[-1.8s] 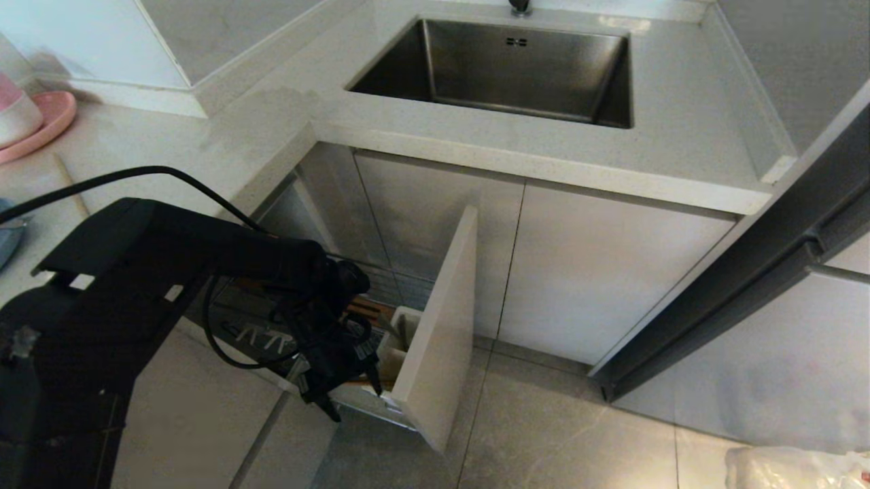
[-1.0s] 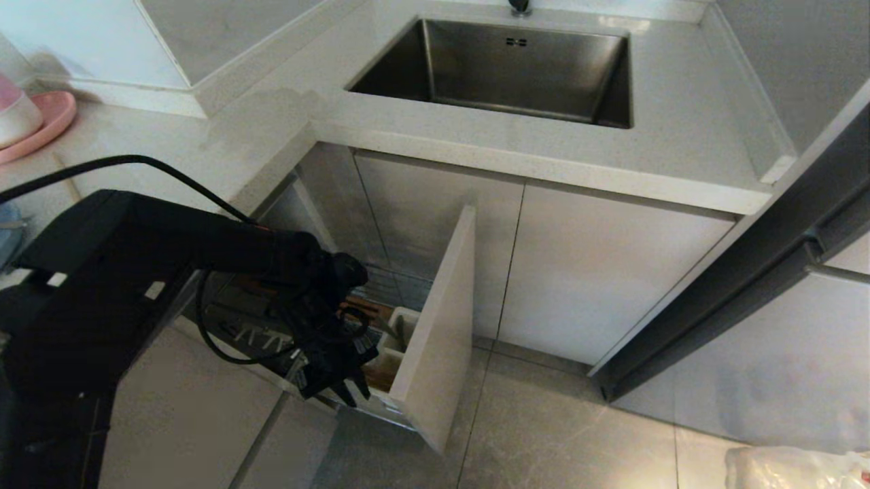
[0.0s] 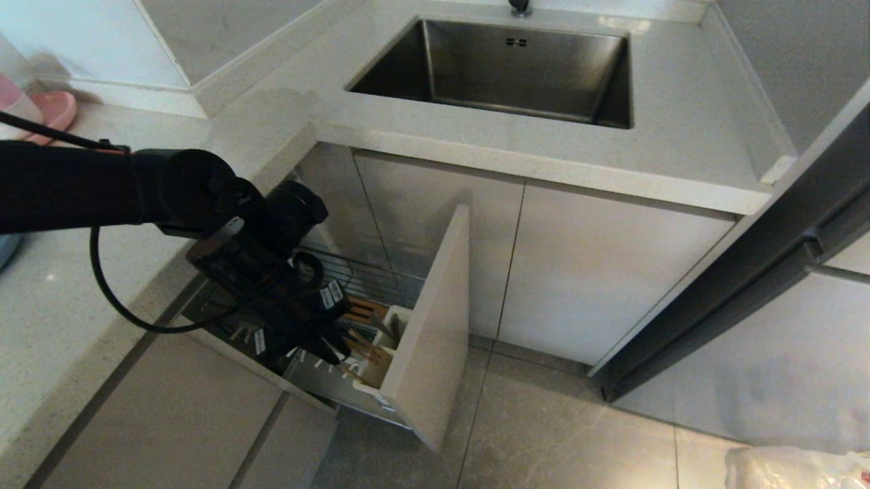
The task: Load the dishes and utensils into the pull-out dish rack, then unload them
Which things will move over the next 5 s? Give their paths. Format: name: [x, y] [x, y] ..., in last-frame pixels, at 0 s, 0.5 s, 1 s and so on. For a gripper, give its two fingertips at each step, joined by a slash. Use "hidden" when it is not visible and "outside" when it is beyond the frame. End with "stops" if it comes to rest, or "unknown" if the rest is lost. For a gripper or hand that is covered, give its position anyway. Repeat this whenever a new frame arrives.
wooden chopstick: [363, 378] [356, 373] [351, 361] [347, 342] [316, 296] [278, 244] [179, 160] [92, 121] [57, 130] hidden hidden
robot's left gripper: [338, 357]/[344, 353] [325, 346]/[331, 342] [318, 341]/[324, 336] [313, 330]/[319, 325] [285, 311]/[291, 306] [225, 259]/[231, 252] [119, 173]/[125, 164] [52, 142]/[59, 134] [62, 149]/[69, 143] [62, 147]/[68, 143] [92, 166]/[97, 162]

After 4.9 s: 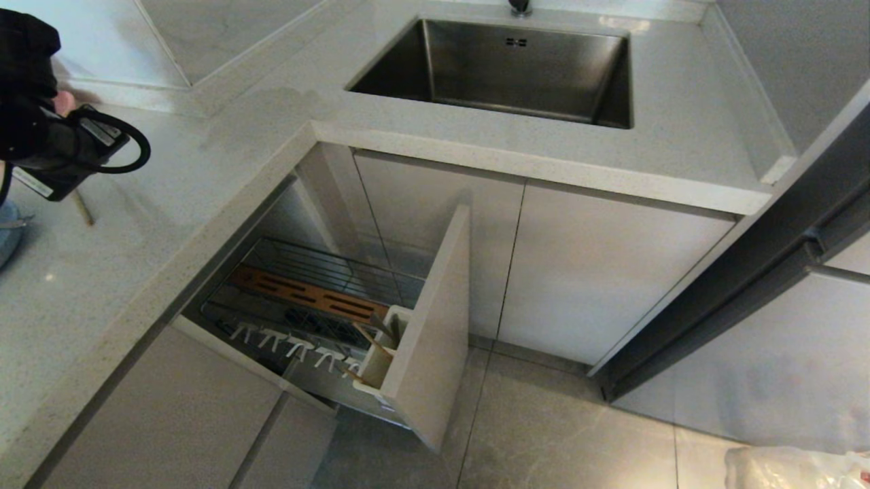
robot's left gripper: [91, 164]/[96, 160] [101, 177]/[106, 173] [99, 183]/[113, 173] [64, 183]/[112, 147] [15, 138]/[47, 113] outside [81, 81]/[82, 79] [256, 228]/[257, 227] [376, 329]/[378, 328] [424, 366]/[426, 366] [423, 371]/[425, 371]

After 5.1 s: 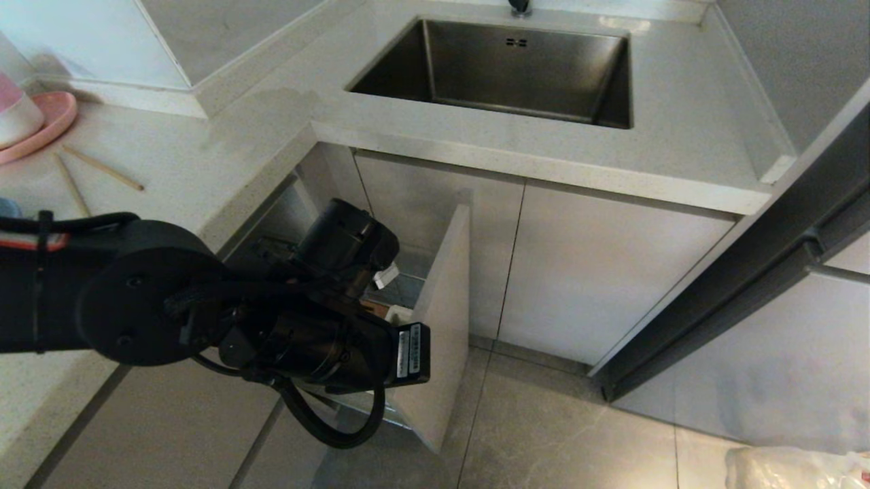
pull-out dish rack drawer: [345, 327] [339, 324] [331, 321] [314, 311] [297, 302] [283, 295] stops
robot's left gripper: [423, 370]/[425, 370] [409, 360]/[410, 360] [375, 337]/[376, 337] [334, 327]/[335, 327] [282, 310]/[284, 310] [265, 305]/[266, 305] [302, 306]/[303, 306] [331, 284]/[333, 283] [96, 188]/[98, 187] outside outside

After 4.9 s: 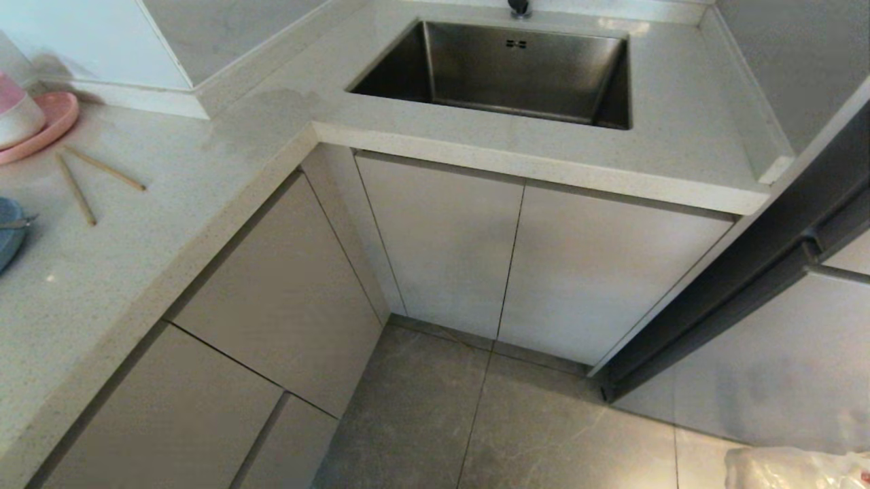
wooden chopstick: [103, 168] [103, 168] [103, 168] [103, 168] [121, 177] [157, 198] [189, 219] [213, 239] [220, 246] stops
pull-out dish rack drawer: [280, 293] [280, 293] [280, 293] [280, 293] [288, 302] [303, 322] [317, 344] [326, 363] [329, 369] stops

